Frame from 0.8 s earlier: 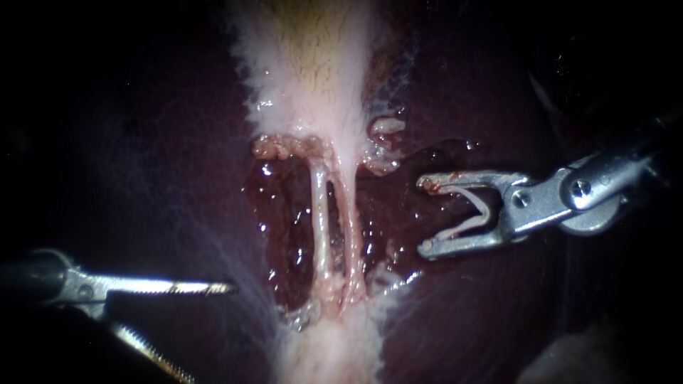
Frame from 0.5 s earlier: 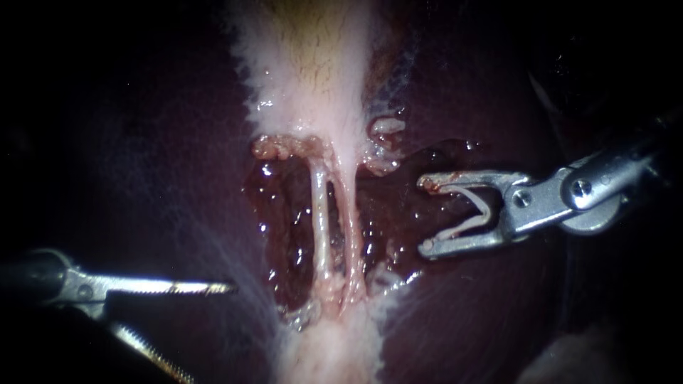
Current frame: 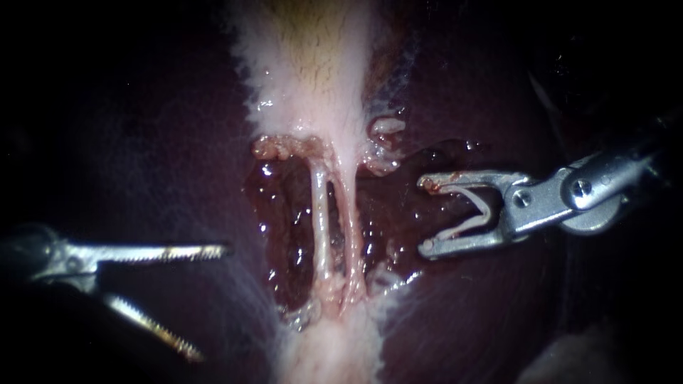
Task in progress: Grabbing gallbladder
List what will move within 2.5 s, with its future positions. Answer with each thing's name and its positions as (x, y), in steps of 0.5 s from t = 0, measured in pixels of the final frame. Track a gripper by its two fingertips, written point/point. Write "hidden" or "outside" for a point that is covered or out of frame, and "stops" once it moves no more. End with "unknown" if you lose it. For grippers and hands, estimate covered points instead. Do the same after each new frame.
left gripper: (229, 251)/(202, 359) (240, 157)/(235, 263) (267, 104)/(274, 193) (293, 117)/(298, 169) (280, 127)/(284, 154) (264, 124)/(266, 138)

